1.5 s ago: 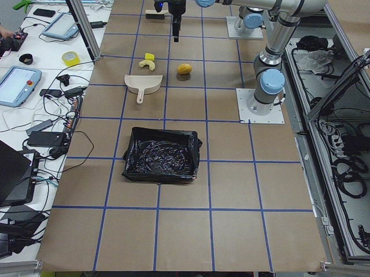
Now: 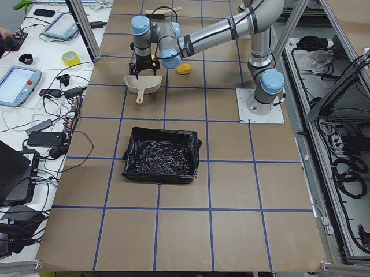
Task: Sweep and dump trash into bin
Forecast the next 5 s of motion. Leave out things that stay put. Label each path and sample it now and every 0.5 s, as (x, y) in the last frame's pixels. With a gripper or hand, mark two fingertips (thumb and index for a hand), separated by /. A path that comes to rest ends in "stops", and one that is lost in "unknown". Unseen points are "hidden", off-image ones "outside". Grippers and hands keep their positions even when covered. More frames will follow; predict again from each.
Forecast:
hand brush with black bristles: (159, 13) (159, 13) (159, 13) (159, 13) (159, 13) (159, 13) (159, 13) (158, 15) (157, 18) (156, 23) (156, 31)
robot's left gripper: (140, 78)/(155, 73) (131, 86)/(146, 87) (130, 96)/(143, 95) (134, 101)/(145, 99) (136, 101)/(147, 98) (137, 102)/(147, 100) (138, 102)/(148, 101) (138, 102)/(148, 100) (139, 100)/(148, 98) (138, 98)/(147, 97) (143, 97)/(144, 97)
robot's right gripper: outside (168, 1)/outside (168, 7)/(168, 0) (172, 13)/(172, 7) (173, 15)/(173, 9) (173, 15)/(173, 11) (174, 14)/(174, 12) (174, 12)/(174, 10) (172, 14)/(172, 12) (171, 24)/(171, 22) (172, 34)/(173, 32)

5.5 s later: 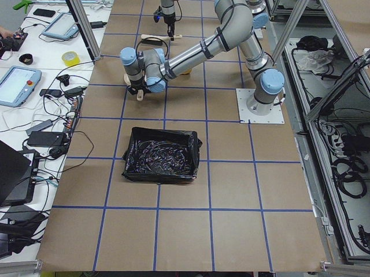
beige dustpan: (143, 83) (143, 83) (143, 83) (142, 83) (142, 83) (143, 83) (146, 83) (149, 84) (155, 84) (162, 84) (166, 84)
hand brush with black bristles: (157, 40) (156, 46) (156, 51) (156, 57) (156, 62) (158, 59) (161, 51) (171, 47) (181, 49) (188, 54) (190, 59)
curved croissant: hidden hidden hidden hidden hidden hidden (150, 80) (153, 80) (159, 81) (166, 81) (170, 81)
robot's left gripper: (143, 96)/(144, 96) (143, 96)/(144, 96) (143, 96)/(144, 96) (143, 96)/(144, 96) (142, 96)/(144, 95) (142, 95)/(144, 95) (146, 97)/(147, 97) (148, 97)/(149, 97) (155, 98)/(157, 98) (164, 98)/(166, 98) (168, 98)/(169, 98)
robot's right gripper: (173, 41)/(173, 39) (172, 49)/(172, 46) (171, 55)/(172, 53) (170, 64)/(171, 62) (171, 72)/(172, 69) (173, 72)/(175, 69) (175, 58)/(177, 55) (187, 49)/(188, 46) (198, 50)/(199, 47) (205, 56)/(205, 53) (208, 61)/(208, 58)

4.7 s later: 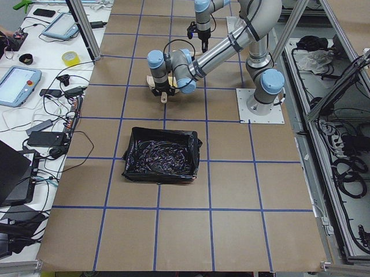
beige dustpan: (165, 84) (167, 84) (168, 83) (169, 84) (167, 85) (166, 87) (165, 89) (163, 91) (161, 93) (166, 110) (172, 136)
hand brush with black bristles: (191, 57) (189, 61) (187, 65) (183, 62) (176, 53) (169, 44) (163, 34) (159, 21) (155, 9) stops
yellow sponge piece: hidden hidden (161, 80) (161, 81) (159, 83) (158, 84) (156, 86) (154, 89) (152, 91) (156, 111) (162, 139)
orange-yellow oval bread roll: hidden hidden (180, 77) (179, 78) (177, 81) (175, 84) (172, 85) (169, 84) (167, 83) (170, 100) (175, 125)
robot's left gripper: (166, 98)/(167, 98) (169, 98)/(171, 98) (170, 98)/(171, 97) (170, 97)/(171, 97) (169, 99)/(170, 99) (167, 101)/(169, 101) (167, 101)/(168, 101) (164, 99)/(166, 99) (168, 110)/(170, 109) (179, 132)/(181, 132) (188, 162)/(190, 161)
robot's right gripper: (206, 58)/(206, 55) (207, 64)/(208, 61) (203, 70)/(203, 68) (197, 73)/(198, 71) (198, 71)/(199, 69) (190, 56)/(192, 53) (175, 32)/(176, 29) (168, 13)/(168, 11) (168, 6)/(168, 4) (168, 8)/(168, 6) (168, 10)/(169, 8)

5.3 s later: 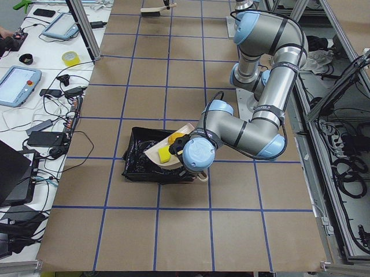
beige dustpan: (175, 150) (174, 152) (174, 153) (173, 155) (169, 155) (164, 154) (156, 129) (148, 105) (140, 86) (137, 82) (140, 82)
yellow sponge piece: (165, 154) (163, 154) (161, 154) (159, 155) (164, 163) (169, 172) stops
orange-yellow oval bread roll: (177, 138) (169, 141) (162, 143) (155, 145) hidden hidden hidden hidden (156, 144) stops
human hand: (12, 34)/(13, 37) (20, 28)/(24, 28) (29, 22)/(35, 18) (38, 15)/(46, 9) (24, 24)/(31, 20) (10, 32)/(16, 32) stops
robot's left gripper: (193, 170)/(195, 168) (194, 172)/(195, 170) (187, 168)/(189, 166) (185, 168)/(187, 167) (174, 166)/(176, 165) (164, 162)/(166, 161) (157, 148)/(160, 148) (147, 124)/(149, 124) (136, 99)/(137, 99) (134, 96)/(136, 96) (138, 95)/(140, 95)
robot's right gripper: (169, 11)/(169, 9) (169, 12)/(169, 10) (168, 10)/(169, 3) outside outside outside outside outside outside outside outside

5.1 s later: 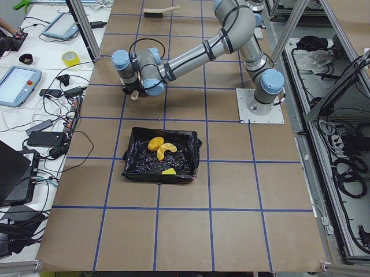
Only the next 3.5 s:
robot's left gripper: (139, 96)/(140, 96) (139, 96)/(140, 96) (141, 95)/(142, 95) (141, 95)/(143, 95) (137, 91)/(146, 91) (142, 75)/(153, 72) (155, 57)/(166, 50) (166, 48)/(173, 39)

